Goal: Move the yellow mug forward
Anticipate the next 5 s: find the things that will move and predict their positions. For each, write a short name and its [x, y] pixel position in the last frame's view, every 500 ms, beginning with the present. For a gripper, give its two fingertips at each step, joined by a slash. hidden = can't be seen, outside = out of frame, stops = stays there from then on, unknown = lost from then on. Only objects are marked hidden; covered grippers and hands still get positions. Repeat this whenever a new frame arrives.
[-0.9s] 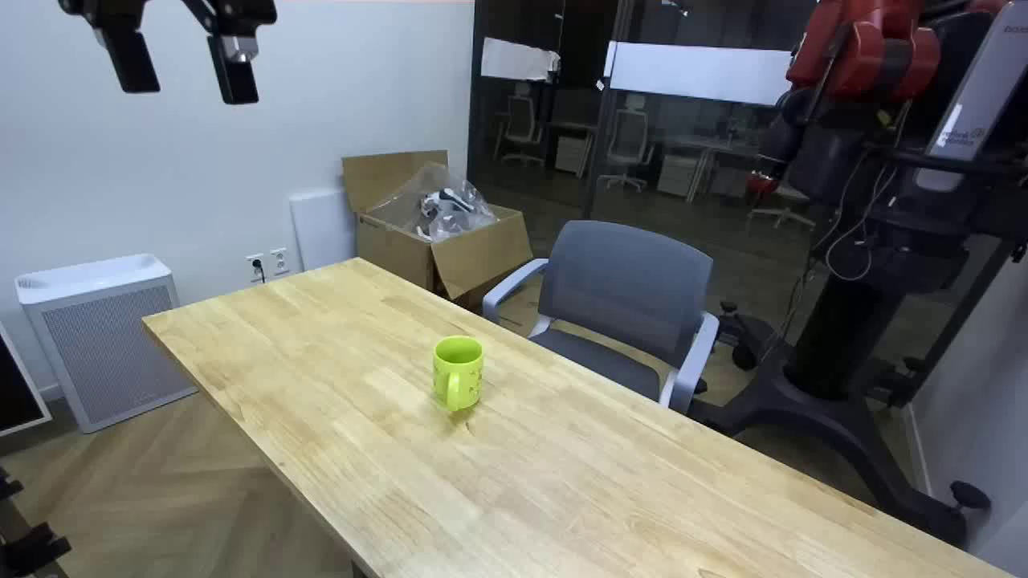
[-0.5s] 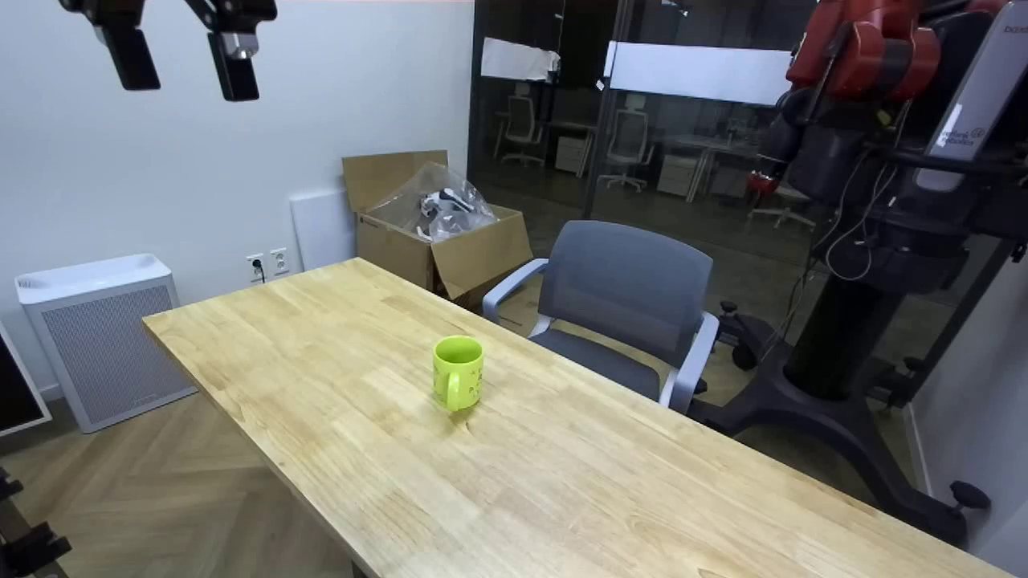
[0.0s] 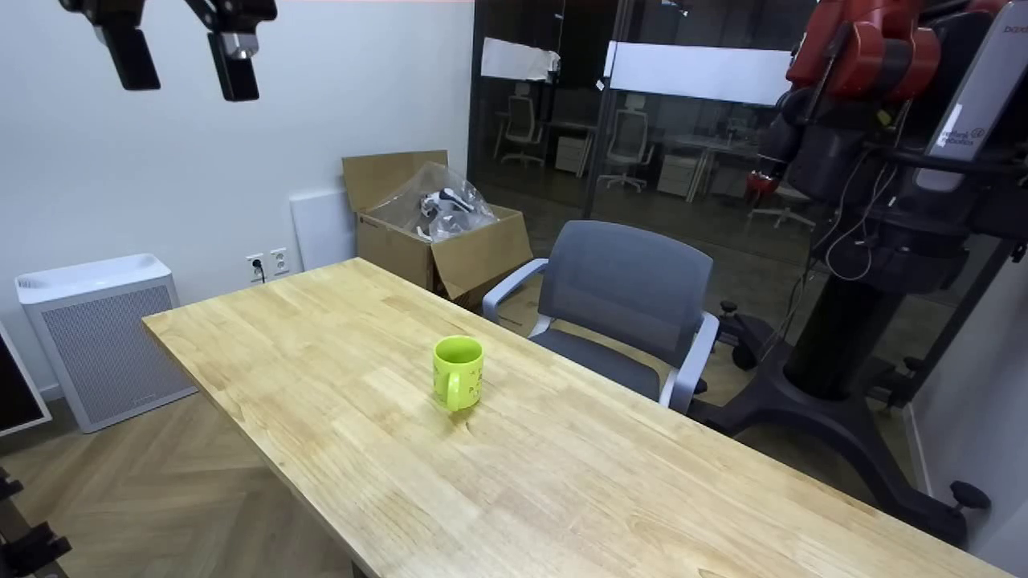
gripper: [242, 95]/[150, 86] [340, 83]/[254, 87] [453, 200]/[373, 195] [455, 251]/[382, 245] [461, 273]/[395, 270] [461, 317]/[401, 319] [467, 320]/[410, 322] [484, 332]/[431, 338] [490, 335]/[439, 341] [506, 345]/[454, 349] [506, 351]/[454, 354]

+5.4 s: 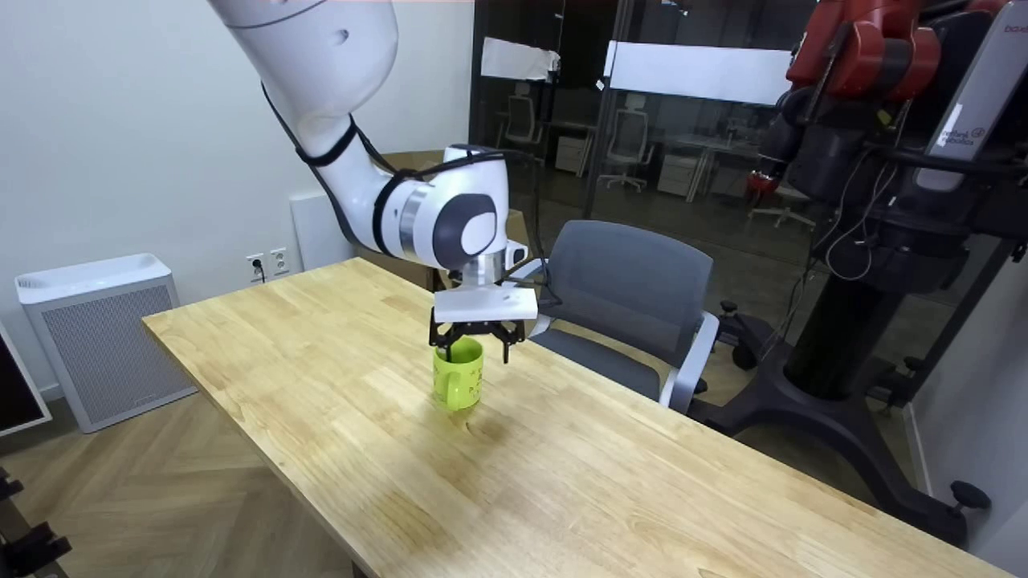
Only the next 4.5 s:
yellow-green mug: [458, 372] [457, 373] [454, 375] [450, 377] [447, 379] [421, 397] [399, 426] [384, 451] [379, 458] [379, 458]
gripper: [504, 359]/[453, 362] [496, 368]/[467, 370] [481, 367]/[476, 367] [477, 366]/[472, 367] [474, 367]/[469, 368] [457, 380]/[451, 381] [429, 415]/[423, 415] [418, 445]/[411, 445] [414, 464]/[380, 460] [444, 442]/[378, 436]

